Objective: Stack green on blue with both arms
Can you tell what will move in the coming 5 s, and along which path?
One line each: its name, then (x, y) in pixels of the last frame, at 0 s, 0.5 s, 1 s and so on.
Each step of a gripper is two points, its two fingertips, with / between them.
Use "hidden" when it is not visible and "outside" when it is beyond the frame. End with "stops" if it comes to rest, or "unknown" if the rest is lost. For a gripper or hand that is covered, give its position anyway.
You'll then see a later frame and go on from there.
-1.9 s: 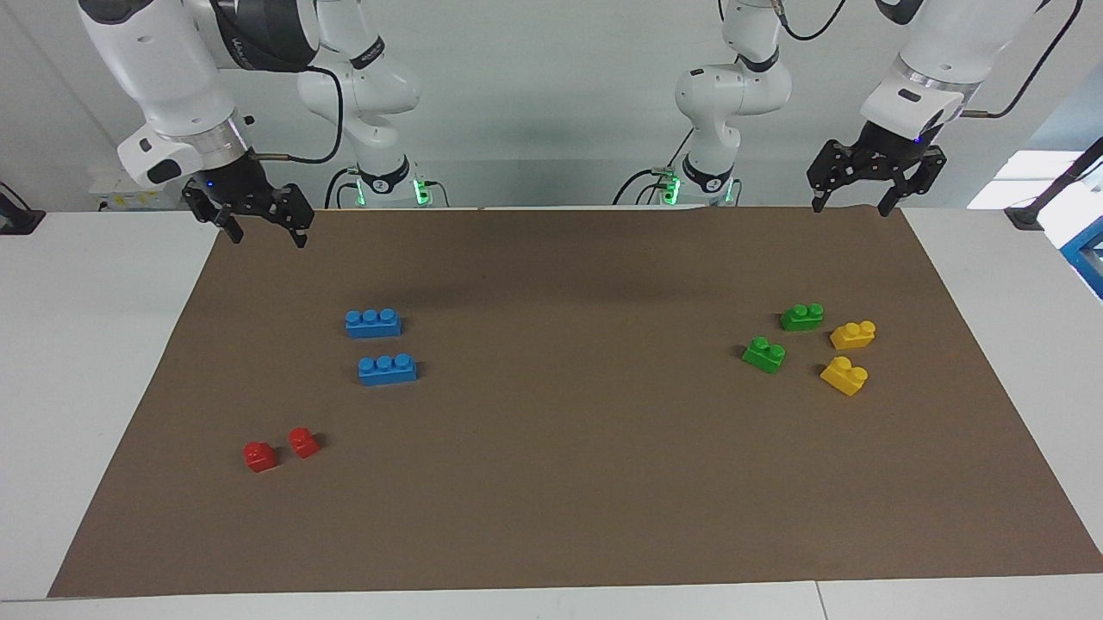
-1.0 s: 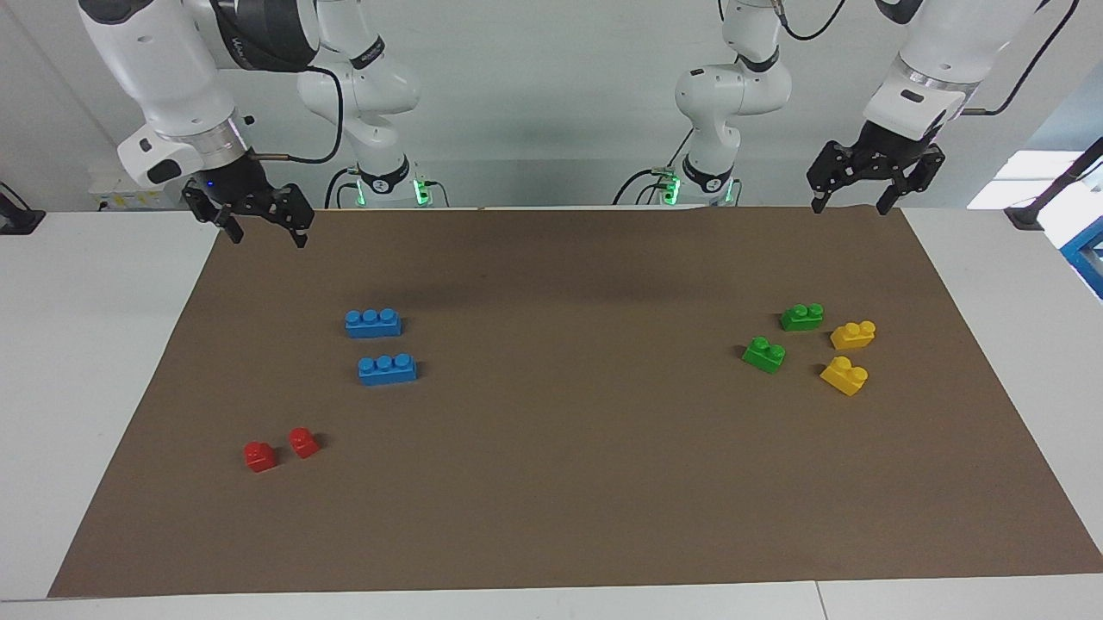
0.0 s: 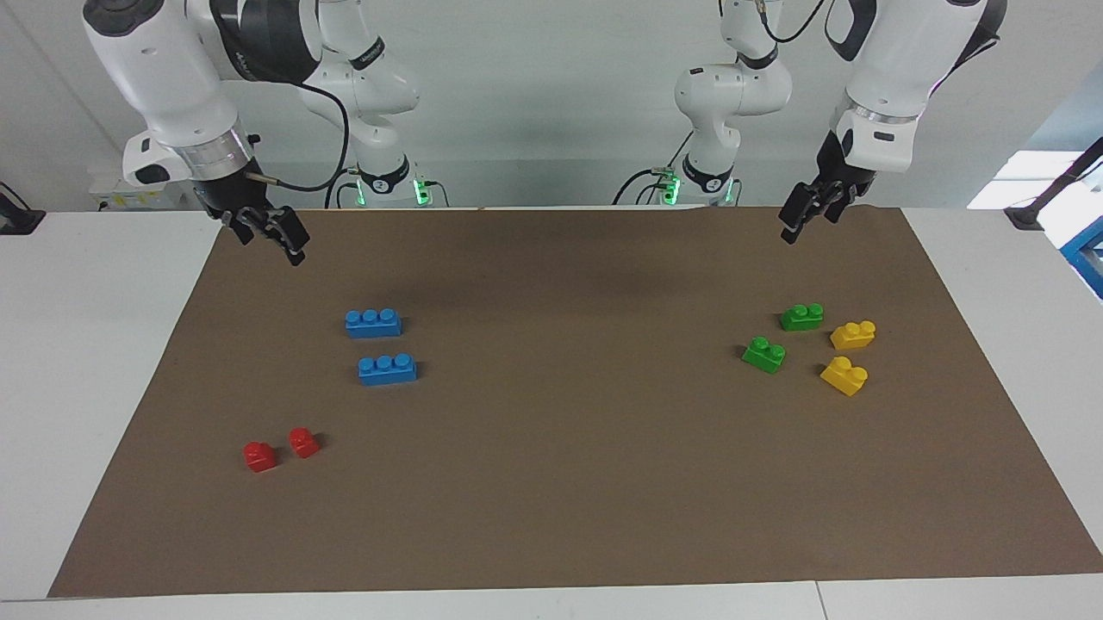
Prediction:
robot's left gripper: (791, 240)/(830, 220) (782, 271)/(811, 246) (773, 305)/(792, 274) (777, 334)/(792, 302) (777, 356)/(789, 323) (772, 363)/(782, 331) (767, 367)/(778, 334) (766, 368)/(778, 336) (767, 371)/(778, 339) (769, 371)/(779, 342) (770, 365)/(774, 354)
robot's right gripper: (250, 242)/(297, 262) (306, 271)/(328, 307) (317, 297)/(324, 340) (340, 318)/(342, 362) (352, 330)/(353, 374) (360, 337)/(359, 381) (364, 342)/(363, 386) (369, 345)/(367, 388) (371, 352)/(369, 389) (382, 363)/(381, 378) (383, 363)/(384, 377)

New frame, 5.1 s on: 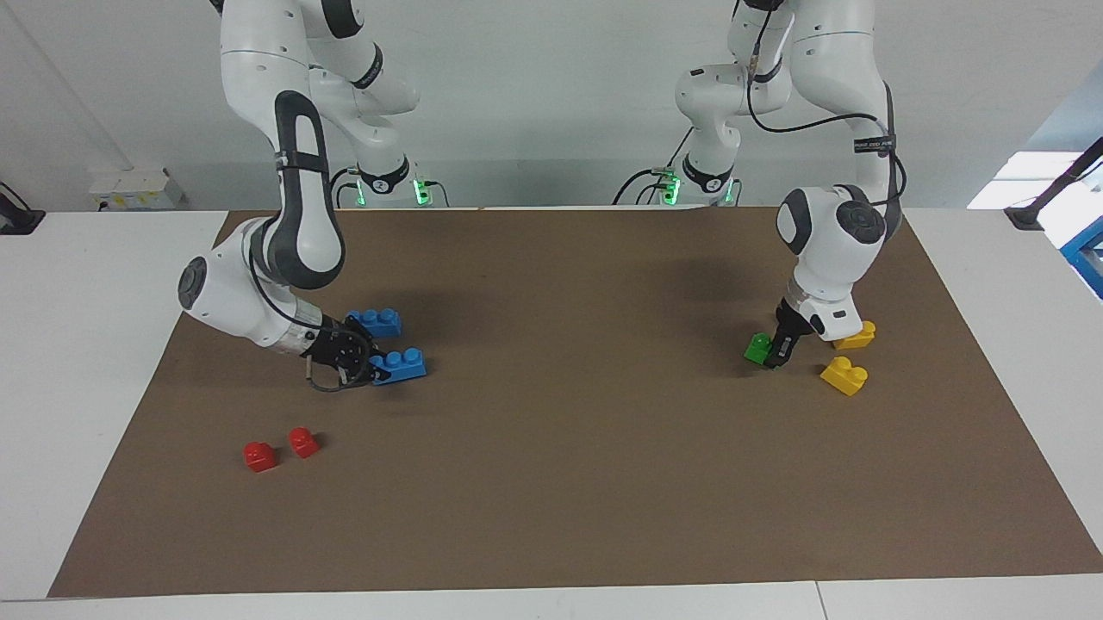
blue three-stud brick: (398, 365) (467, 344) (522, 329) (542, 330) (554, 328) stops
green two-stud brick: (765, 351) (773, 353) (772, 335) (741, 314) (710, 300) (672, 295) (631, 290) (599, 290) (577, 296) (561, 304) (555, 308)
robot's left gripper: (770, 366)/(774, 354) (779, 368)/(782, 356) (791, 349)/(794, 335) (761, 324)/(759, 308) (717, 312)/(714, 297) (686, 308)/(684, 294) (643, 304)/(641, 290) (612, 302)/(609, 289) (590, 311)/(586, 298) (572, 315)/(569, 302) (567, 319)/(564, 306)
robot's right gripper: (387, 362)/(388, 377) (455, 339)/(455, 355) (516, 328)/(515, 343) (535, 328)/(535, 343) (548, 320)/(548, 334) (546, 325)/(547, 339) stops

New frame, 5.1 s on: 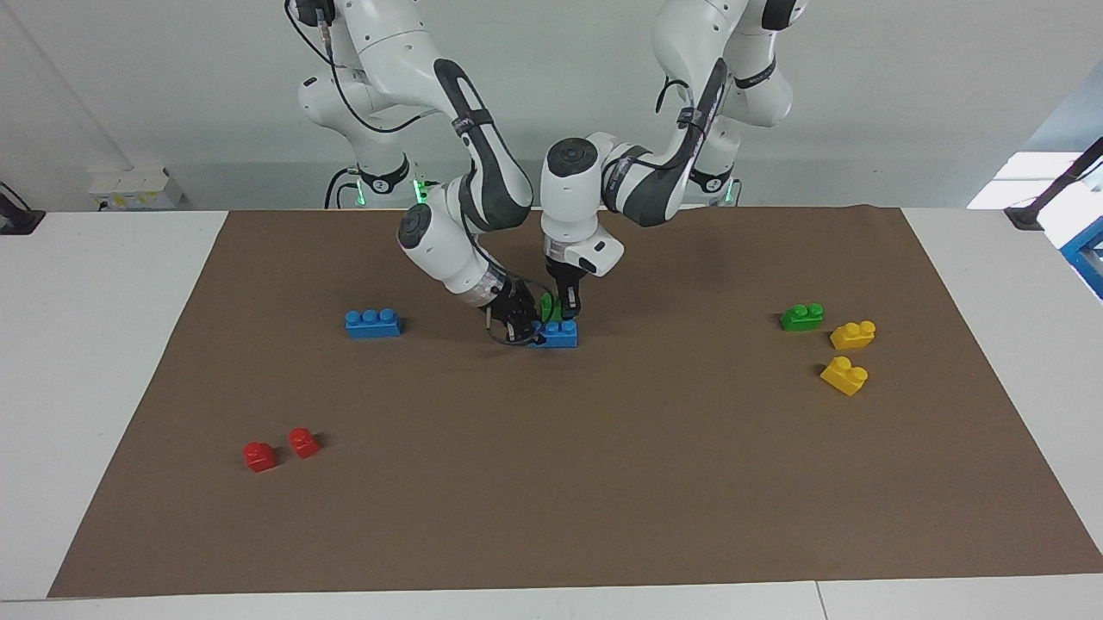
robot's left gripper: (567, 319)/(564, 306) (573, 326)/(570, 313) (569, 335)/(567, 322) (572, 341)/(568, 317) (599, 329)/(596, 293) (657, 316)/(665, 281) (765, 296)/(789, 267) (808, 267)/(854, 251) (831, 243)/(883, 233) (830, 236)/(884, 226) (821, 236)/(875, 226)
robot's right gripper: (543, 328)/(543, 342) (543, 329)/(543, 343) (542, 329)/(543, 343) (542, 329)/(542, 343) (536, 321)/(536, 352) (486, 313)/(483, 356) (411, 296)/(426, 331) (302, 258)/(349, 270) (255, 222)/(316, 224) (236, 221)/(296, 225) (219, 218)/(278, 224)

